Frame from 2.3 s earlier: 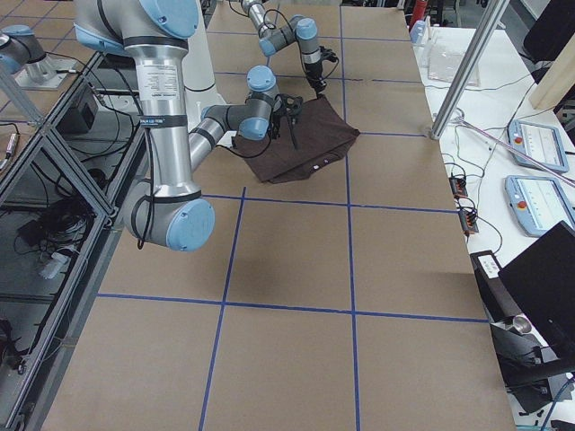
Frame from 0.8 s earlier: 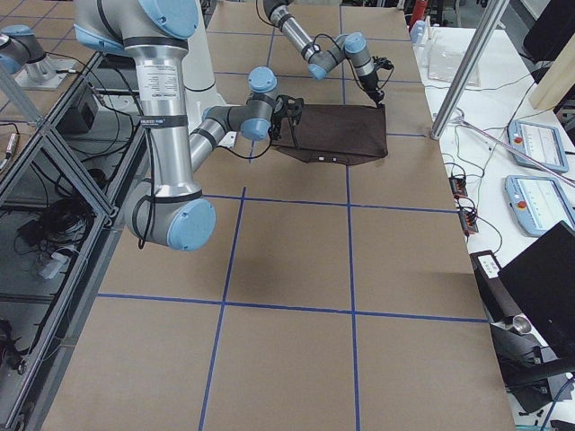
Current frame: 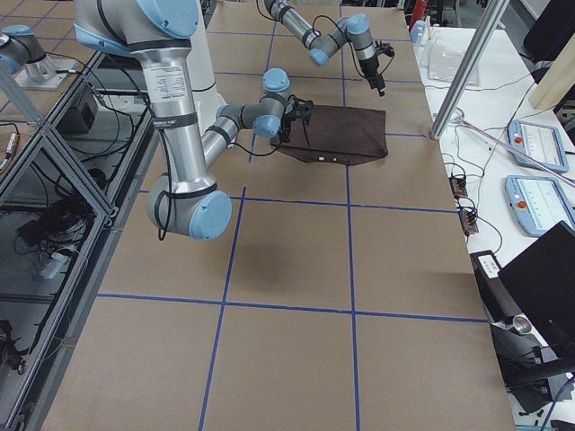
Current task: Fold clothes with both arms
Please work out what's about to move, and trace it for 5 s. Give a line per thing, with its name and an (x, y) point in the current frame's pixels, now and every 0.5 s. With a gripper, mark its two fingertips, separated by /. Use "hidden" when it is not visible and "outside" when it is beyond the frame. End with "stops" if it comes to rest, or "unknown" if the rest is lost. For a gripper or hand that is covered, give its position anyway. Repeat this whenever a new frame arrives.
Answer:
robot's left gripper: (373, 89)/(381, 96) (352, 68)/(358, 75) (347, 65)/(353, 72) (347, 65)/(353, 72) (347, 65)/(353, 72) (347, 66)/(353, 73) (347, 66)/(352, 73) (347, 66)/(352, 73) (344, 68)/(349, 75) (309, 88)/(317, 94) (286, 98)/(295, 105)
robot's right gripper: (293, 121)/(288, 141) (289, 124)/(287, 139) (280, 131)/(278, 143) (277, 136)/(275, 147) (276, 140)/(274, 150) (275, 142)/(274, 151) (279, 144)/(277, 154) (281, 154)/(279, 164) (286, 145)/(285, 157) (289, 122)/(288, 136) (290, 113)/(289, 129)

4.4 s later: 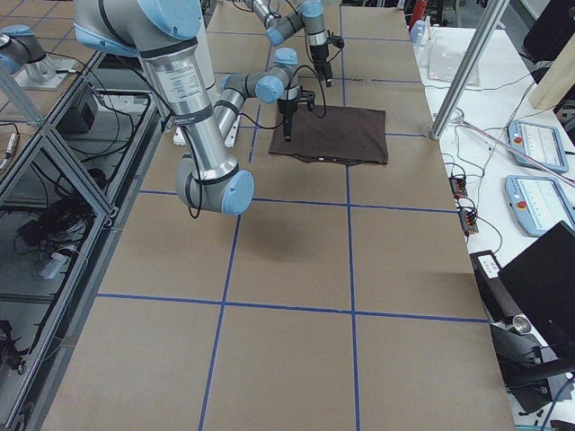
robot's left gripper: (316, 85)/(323, 90) (288, 98)/(297, 104) (284, 98)/(293, 105) (283, 100)/(291, 107) (281, 101)/(289, 108) (281, 103)/(288, 109) (284, 106)/(285, 108) (284, 105)/(284, 105) (282, 98)/(282, 99) stops
robot's right gripper: (289, 125)/(288, 139) (290, 113)/(289, 129) (292, 112)/(291, 128) (293, 112)/(292, 128) (294, 111)/(292, 128) (294, 110)/(293, 127) (295, 110)/(293, 127) (294, 110)/(292, 127) (287, 110)/(279, 126) (282, 121)/(269, 133) (281, 133)/(268, 145)

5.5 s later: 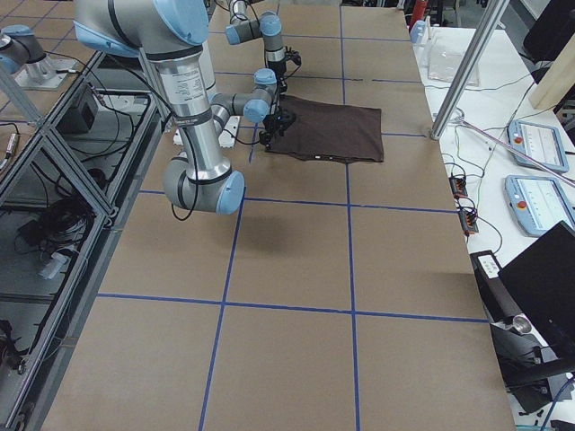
dark brown shirt: (326, 131) (326, 131) (326, 131) (326, 131) (326, 131) (327, 131) (327, 131) (326, 130) (325, 130) (314, 128) (308, 126)
robot's left gripper: (282, 99)/(282, 99) (282, 98)/(282, 99) (282, 98)/(282, 99) (283, 98)/(283, 98) (283, 98)/(283, 98) (283, 98)/(283, 98) (284, 98)/(284, 98) (284, 98)/(284, 98) (283, 96)/(283, 97) (268, 95)/(268, 95) (259, 88)/(259, 88)
robot's right gripper: (281, 137)/(269, 149) (281, 139)/(270, 151) (283, 141)/(272, 154) (285, 142)/(275, 155) (284, 142)/(275, 154) (283, 144)/(276, 153) (283, 144)/(279, 150) (282, 145)/(282, 145) (282, 139)/(282, 139) (273, 137)/(273, 137) (269, 131)/(269, 132)

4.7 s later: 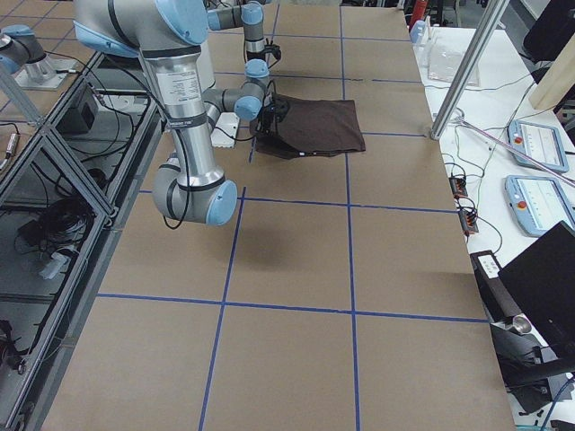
dark brown shirt: (308, 127) (308, 126) (309, 125) (321, 125) (333, 126) (343, 126) (352, 126) stops
robot's left gripper: (261, 94)/(261, 94) (266, 85)/(266, 85) (293, 78)/(293, 78) (333, 85)/(333, 86) (348, 91)/(349, 91) (380, 91)/(381, 92) (391, 82)/(398, 87) (376, 68)/(382, 73) (365, 15)/(364, 24) outside outside
robot's right gripper: (269, 135)/(269, 135) (278, 127)/(278, 128) (307, 118)/(307, 118) (331, 125)/(331, 126) (342, 125)/(342, 125) (375, 137)/(373, 139) (388, 134)/(379, 148) (391, 139)/(384, 157) (382, 205)/(383, 229) (342, 279)/(347, 310) (300, 288)/(303, 322)

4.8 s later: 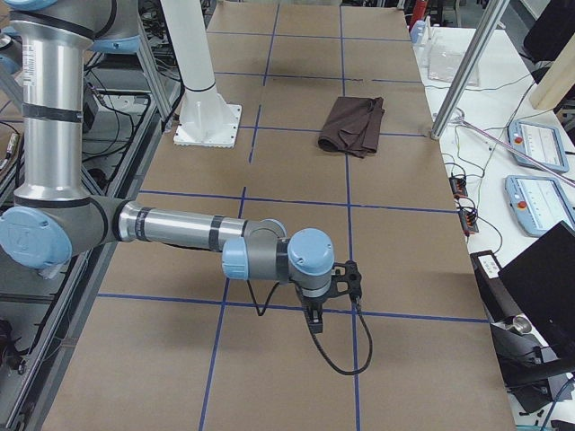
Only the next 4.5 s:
robot's left gripper: outside outside outside stops
robot's right gripper: (310, 290)/(313, 324) (305, 271)/(308, 305) (309, 262)/(309, 295) (307, 275)/(307, 309) stops

